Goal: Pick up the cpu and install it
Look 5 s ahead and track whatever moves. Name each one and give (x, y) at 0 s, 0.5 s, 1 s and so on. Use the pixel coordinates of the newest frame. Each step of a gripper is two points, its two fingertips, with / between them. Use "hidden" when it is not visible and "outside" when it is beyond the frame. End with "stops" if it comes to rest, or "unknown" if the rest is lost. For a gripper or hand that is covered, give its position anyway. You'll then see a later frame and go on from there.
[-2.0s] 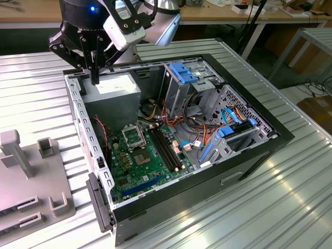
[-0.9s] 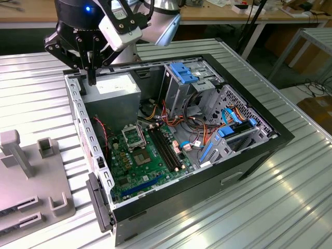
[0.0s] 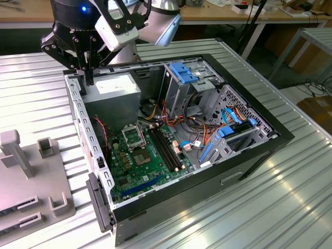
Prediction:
gripper: (90, 83)/(89, 83) (86, 83)/(85, 83) (83, 84)/(83, 84) (81, 84)/(80, 84) (79, 84)/(79, 84) (76, 85)/(76, 85) (74, 85)/(74, 85) (72, 85)/(71, 85) (70, 86)/(69, 86) (52, 88)/(52, 88) (47, 89)/(46, 89)

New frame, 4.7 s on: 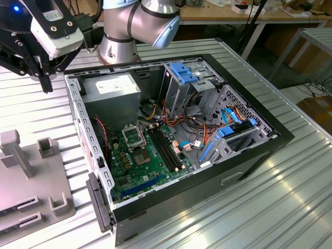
gripper: (49, 89)/(48, 89) (45, 89)/(45, 89) (41, 90)/(41, 90) (40, 90)/(40, 90) (40, 91)/(39, 91) (38, 91)/(38, 91) (37, 92)/(36, 92) (34, 93)/(33, 93) (31, 93)/(30, 93) (27, 94)/(27, 94) (25, 95)/(24, 95)

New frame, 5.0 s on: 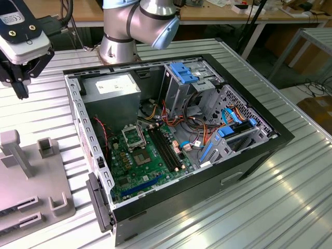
gripper: (25, 95)/(24, 95) (24, 95)/(24, 95) (24, 95)/(24, 95) (22, 96)/(22, 96) (16, 98)/(16, 98) (8, 101)/(8, 101) (1, 103)/(1, 103) outside outside outside outside

